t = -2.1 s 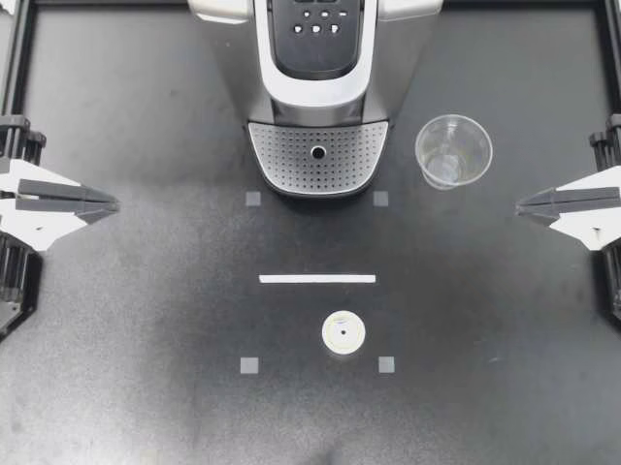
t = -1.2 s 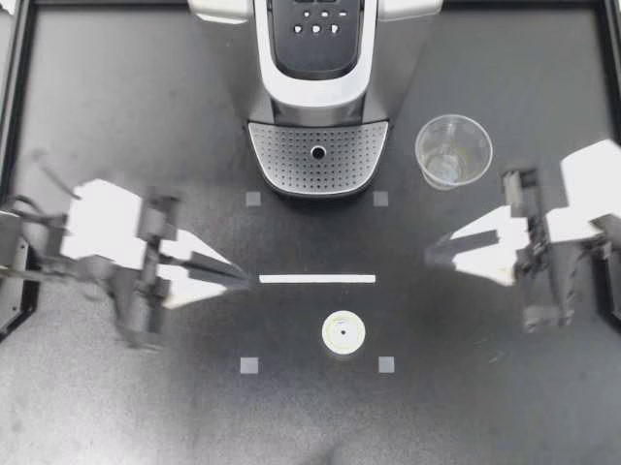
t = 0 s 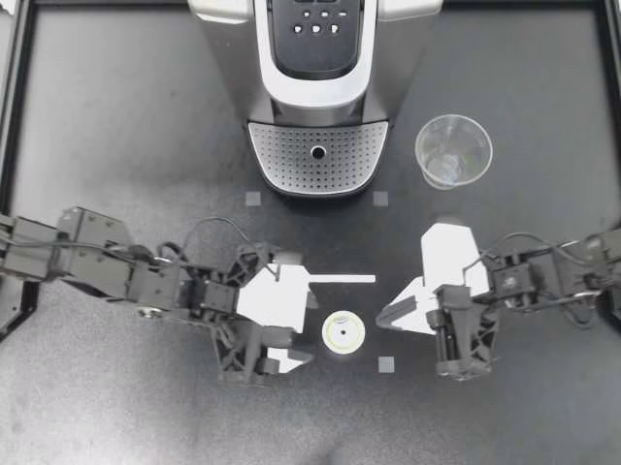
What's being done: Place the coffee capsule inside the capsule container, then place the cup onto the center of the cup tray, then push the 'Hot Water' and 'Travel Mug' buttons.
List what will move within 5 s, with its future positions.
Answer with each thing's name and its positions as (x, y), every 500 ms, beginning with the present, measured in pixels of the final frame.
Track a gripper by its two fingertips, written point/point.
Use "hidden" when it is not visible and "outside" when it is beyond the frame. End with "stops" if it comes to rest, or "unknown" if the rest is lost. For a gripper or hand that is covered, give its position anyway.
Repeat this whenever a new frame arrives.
white coffee capsule: (343, 332) (343, 332) (343, 332) (344, 332) (345, 331) (345, 331) (344, 330) (340, 326) (329, 320) (317, 313) (314, 311)
robot's left gripper: (312, 305)/(305, 368) (326, 302)/(320, 364) (336, 302)/(330, 364) (340, 304)/(335, 366) (347, 306)/(341, 367) (350, 309)/(345, 364) (350, 309)/(345, 363) (348, 315)/(344, 356) (317, 300)/(313, 344) (319, 294)/(314, 340) (319, 294)/(314, 340)
robot's right gripper: (384, 320)/(384, 320) (376, 325)/(376, 325) (372, 327)/(372, 327) (367, 328)/(367, 328) (368, 328)/(368, 328) (365, 329)/(365, 328) (365, 329)/(365, 328) (362, 325)/(362, 325) (372, 191)/(372, 191) (362, 114)/(363, 114) (350, 91)/(350, 91)

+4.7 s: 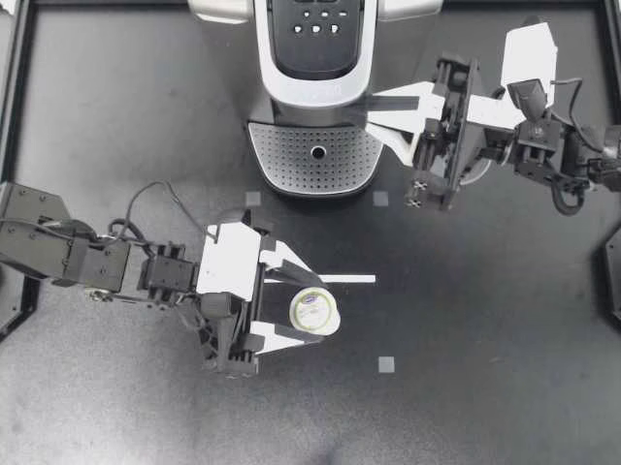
white coffee capsule: (314, 311) (314, 311) (314, 311) (310, 308) (308, 257) (300, 167) (304, 117) (310, 97) (316, 97) (316, 94) (316, 90)
black and silver coffee machine lid: (315, 48) (315, 41) (315, 27) (315, 16) (315, 10) stops
robot's left gripper: (319, 294)/(314, 340) (319, 294)/(314, 340) (320, 294)/(315, 340) (319, 290)/(314, 337) (320, 257)/(309, 309) (303, 130)/(292, 187) (312, 98)/(301, 151) (319, 80)/(307, 131) (324, 66)/(312, 123) (325, 49)/(317, 121) (323, 54)/(315, 132)
robot's right gripper: (351, 104)/(351, 104) (355, 72)/(356, 72) (353, 5)/(353, 5) outside outside outside outside outside outside stops

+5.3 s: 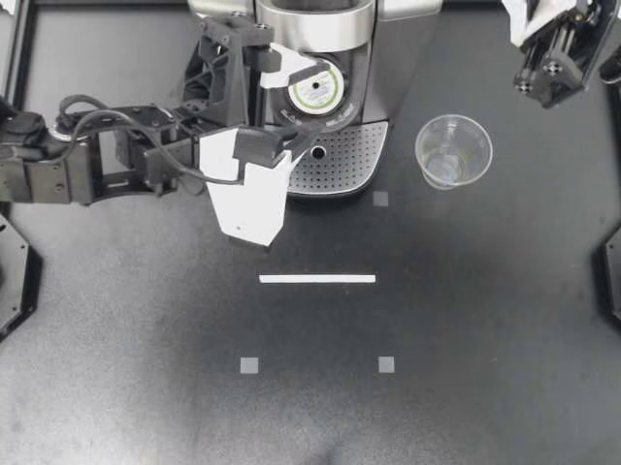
black and silver coffee machine lid: (315, 10) (315, 10) (315, 10) (315, 11) (315, 15) (313, 25) (313, 38) (313, 48) stops
robot's left gripper: (319, 55)/(311, 134) (294, 103)/(293, 185) (239, 161)/(239, 242) (210, 180)/(204, 254) (209, 179)/(204, 253) (208, 177)/(202, 252) (208, 178)/(202, 252) (208, 180)/(202, 254) stops
robot's right gripper: outside outside outside outside outside outside (353, 9)/(353, 9) (387, 49)/(387, 48) (478, 146)/(478, 146) (508, 145)/(517, 145) (486, 153)/(513, 154)

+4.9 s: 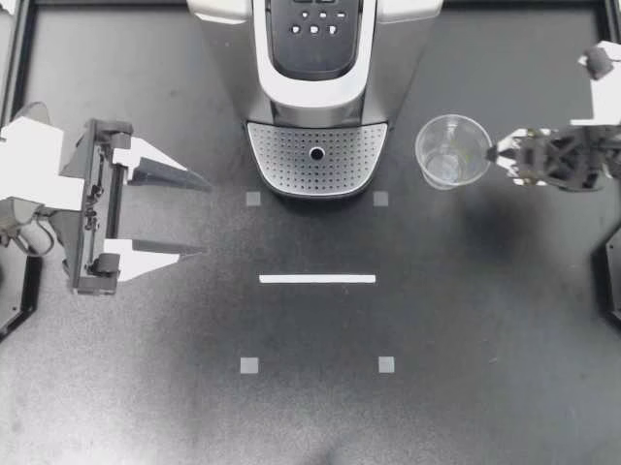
clear plastic cup: (453, 152) (453, 152) (450, 162) (382, 154) (343, 147) (331, 140) (325, 136) stops
robot's left gripper: (206, 183)/(200, 255) (206, 183)/(200, 255) (206, 183)/(201, 255) (206, 183)/(201, 254) (202, 188)/(197, 258) (199, 189)/(194, 258) (196, 189)/(191, 259) (185, 185)/(179, 256) (185, 185)/(179, 256) (188, 184)/(185, 248) (195, 202)/(190, 240)
robot's right gripper: (490, 153)/(517, 154) (481, 152)/(504, 153) (488, 152)/(491, 152) (422, 143)/(424, 144) (374, 134)/(377, 134) (368, 126)/(370, 126) (363, 124)/(366, 124) (353, 119)/(377, 126) (374, 118)/(398, 124) (380, 195)/(390, 165) (408, 229)/(404, 183)

